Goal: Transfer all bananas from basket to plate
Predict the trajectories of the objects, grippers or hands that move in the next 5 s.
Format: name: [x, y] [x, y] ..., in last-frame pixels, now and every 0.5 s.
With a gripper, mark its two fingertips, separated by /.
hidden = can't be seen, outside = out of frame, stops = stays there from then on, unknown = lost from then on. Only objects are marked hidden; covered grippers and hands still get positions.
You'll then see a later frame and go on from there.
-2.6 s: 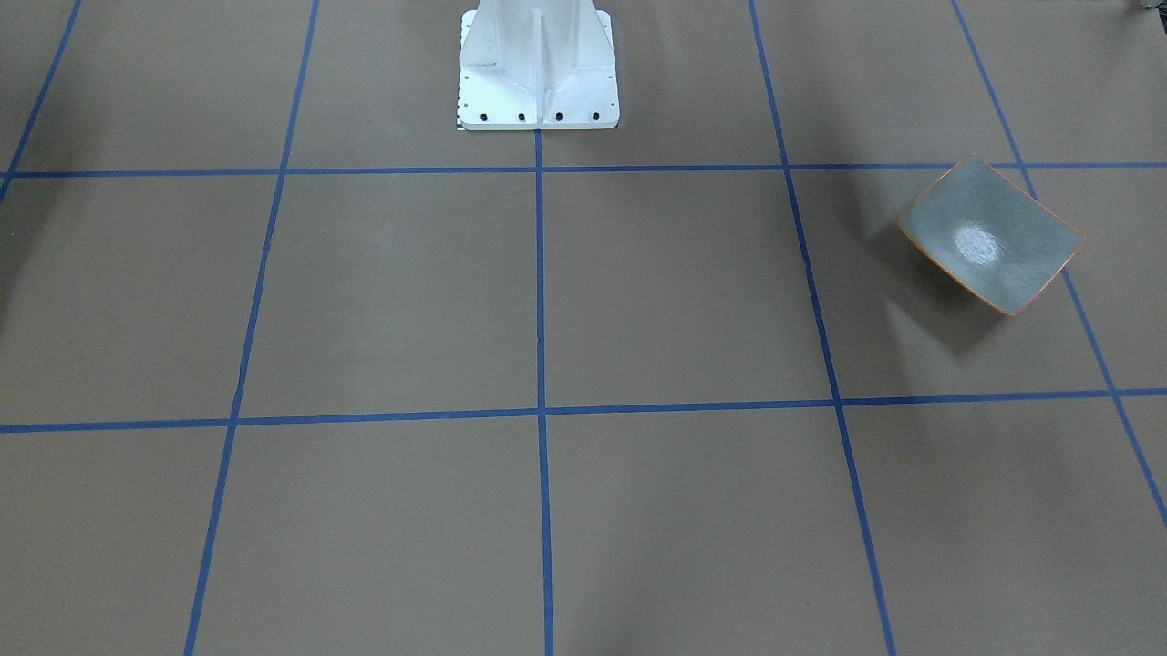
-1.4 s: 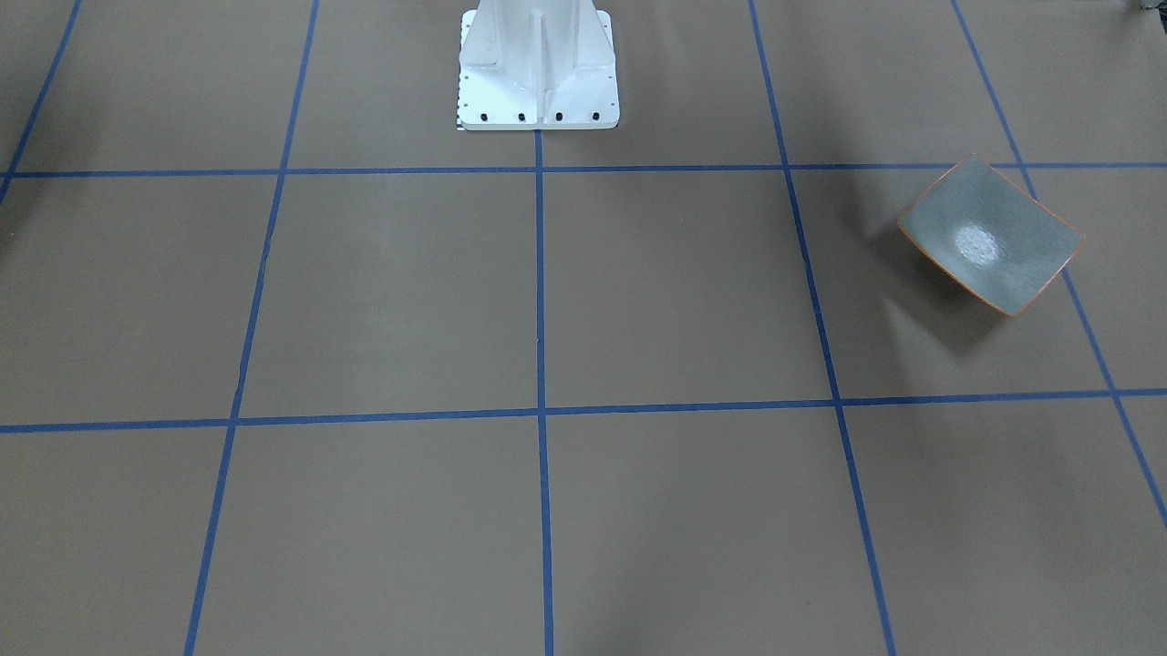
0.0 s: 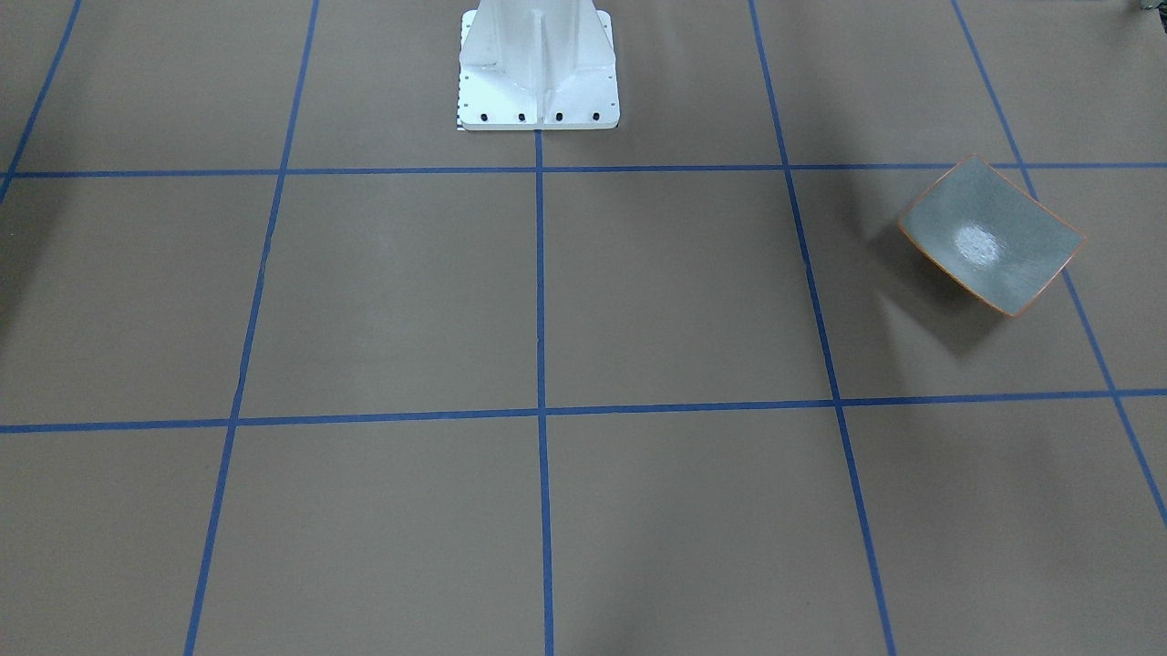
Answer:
slender yellow banana: hidden hidden [98, 379] [196, 362] [375, 330] [554, 297] [614, 273] [646, 250] [652, 243] [655, 239] [658, 234]
robot's left gripper: outside outside outside/[1146, 281] [1050, 310]/[980, 276] [869, 278]/[811, 250] [807, 258]/[764, 255] [707, 245]/[674, 255] [668, 248]/[640, 259] [665, 256]/[640, 266] [654, 263]/[642, 267] [660, 263]/[650, 267]
robot's right gripper: outside outside outside [237, 338]/[198, 356] [444, 296]/[408, 315] [559, 265]/[526, 285] [619, 238]/[587, 260] [635, 220]/[603, 244] [641, 208]/[610, 233] [643, 201]/[613, 227] [639, 183]/[570, 242]

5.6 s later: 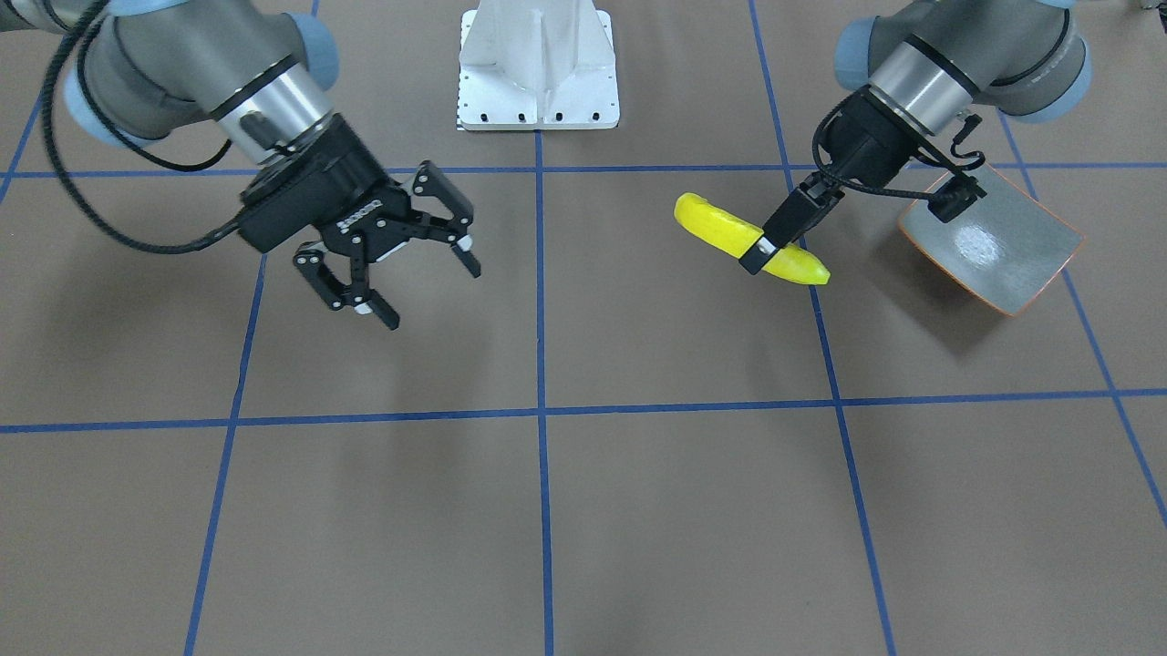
slender yellow banana: [751, 241] [857, 231] [963, 222] [979, 230] [975, 239] stops
robot's left gripper: [754, 262]/[745, 267] [875, 268]/[862, 272] [974, 241]/[955, 242] [1015, 253]/[993, 253] [1027, 261]/[988, 257] [1050, 260]/[993, 253] [1054, 260]/[996, 251] [1052, 262]/[993, 250] stops
robot's right gripper: [481, 273]/[407, 321] [330, 326]/[251, 367] [218, 344]/[133, 384] [115, 350]/[26, 390] [45, 350]/outside outside outside outside outside outside outside

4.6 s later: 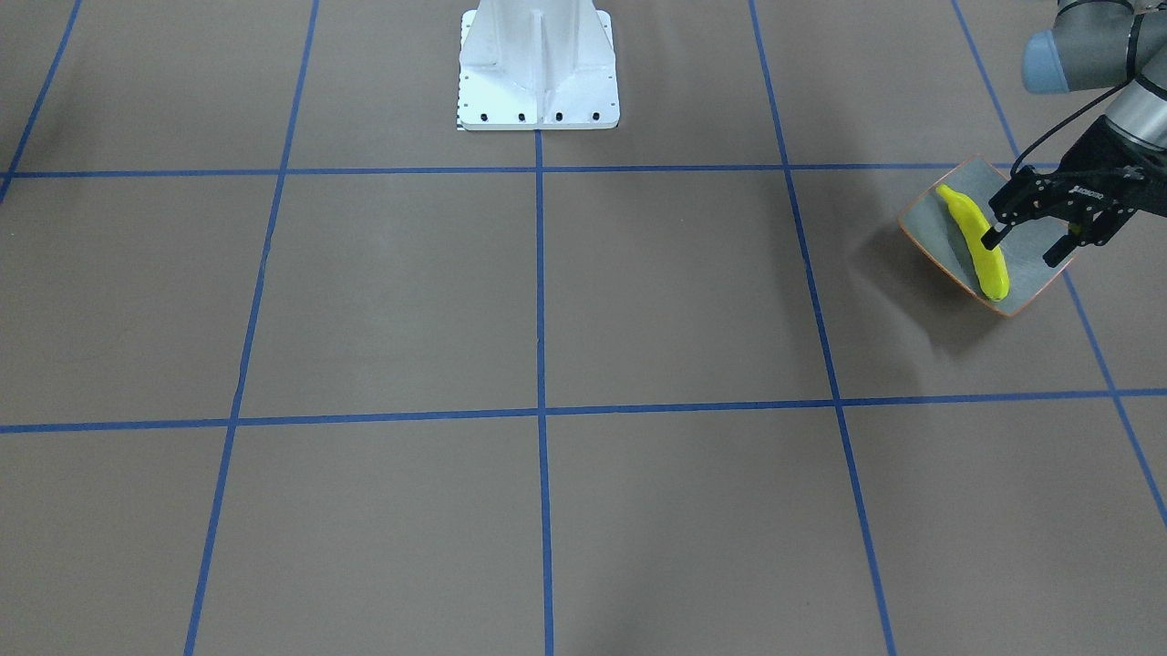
robot's left gripper: [1046, 263]/[987, 247] [1046, 264]/[987, 248] [1047, 266]/[987, 248] [1046, 266]/[986, 248] [1045, 268]/[985, 249] [1044, 269]/[984, 251] [1045, 269]/[985, 252] [1043, 271]/[983, 253] [1030, 285]/[969, 263] [967, 298]/[906, 266] [847, 285]/[791, 245]
robot's right gripper: outside outside outside outside outside outside outside outside outside outside [81, 351]/[54, 353]

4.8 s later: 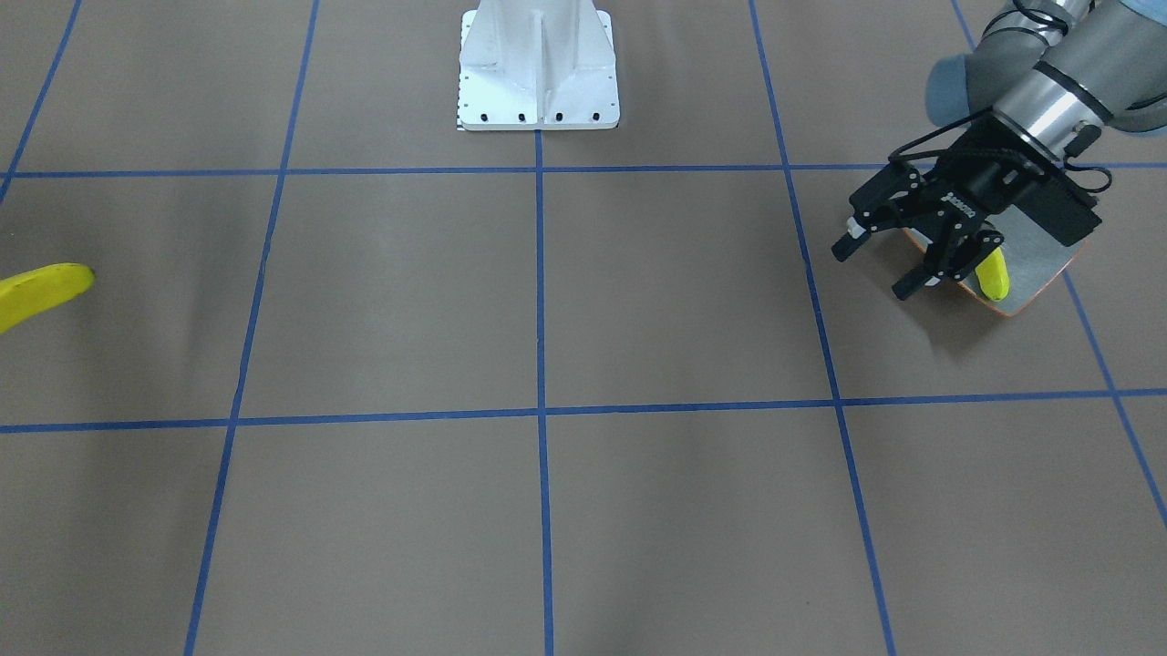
curved yellow banana: [15, 306] [190, 283] [365, 259] [503, 234] [543, 204] [580, 176] [586, 174] [620, 179] [693, 191] [766, 203] [904, 211]
robot's left gripper: [900, 293]/[842, 257] [793, 265]/[738, 218] [706, 205]/[653, 144] [640, 161]/[592, 96] [624, 150]/[579, 83] [623, 150]/[579, 85] [600, 131]/[565, 72] [579, 115]/[564, 89] [598, 127]/[583, 103] [713, 156]/[697, 138] [876, 182]/[858, 170]
robot's right gripper: outside [227, 331]/[199, 336] [422, 271]/[392, 282] [533, 221]/[503, 235] [583, 179]/[553, 196] [599, 157]/[570, 176] [603, 154]/[574, 173] [605, 153]/[574, 173] [591, 154]/[525, 199] [448, 256]/[380, 282] [311, 324]/[237, 338]

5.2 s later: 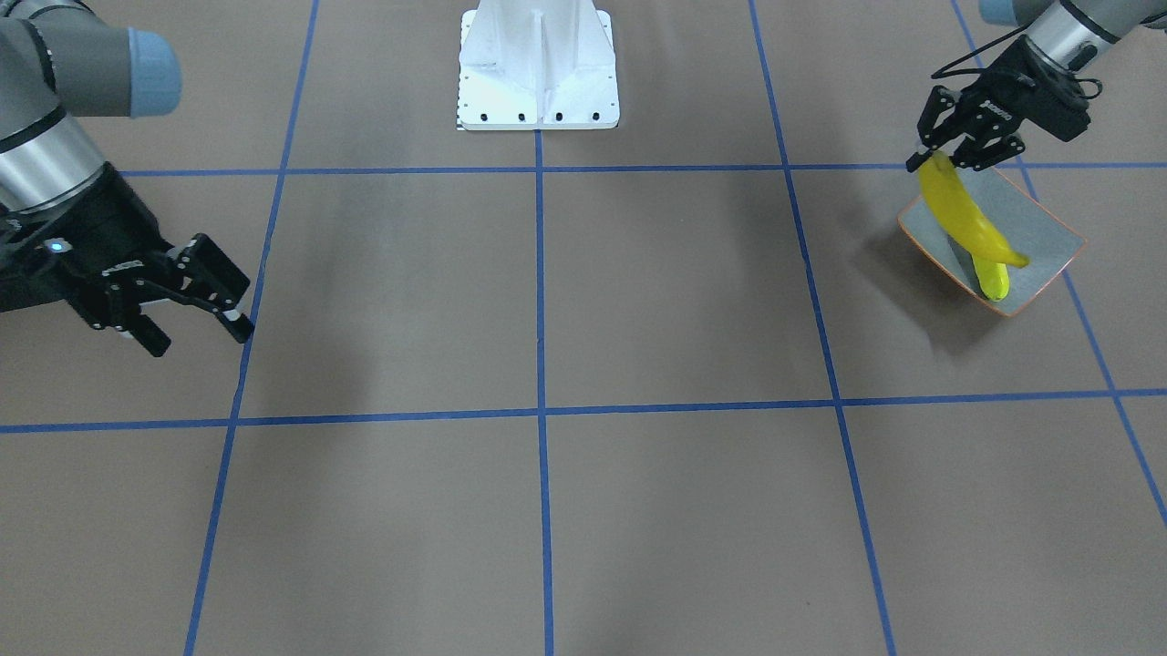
curved yellow banana: [965, 213] [979, 224] [994, 235] [1005, 242] stops
robot's left gripper: [926, 183]/[906, 171] [1026, 203]/[1004, 194] [1045, 209]/[1022, 201] [1066, 211]/[1007, 188] [1049, 215]/[994, 186] [1046, 222]/[992, 190] [1044, 224]/[989, 192] [1041, 230]/[986, 197] [1037, 237]/[982, 202] stops
robot's right gripper: [249, 337]/[172, 351] [46, 332]/outside outside outside outside outside outside outside outside outside outside

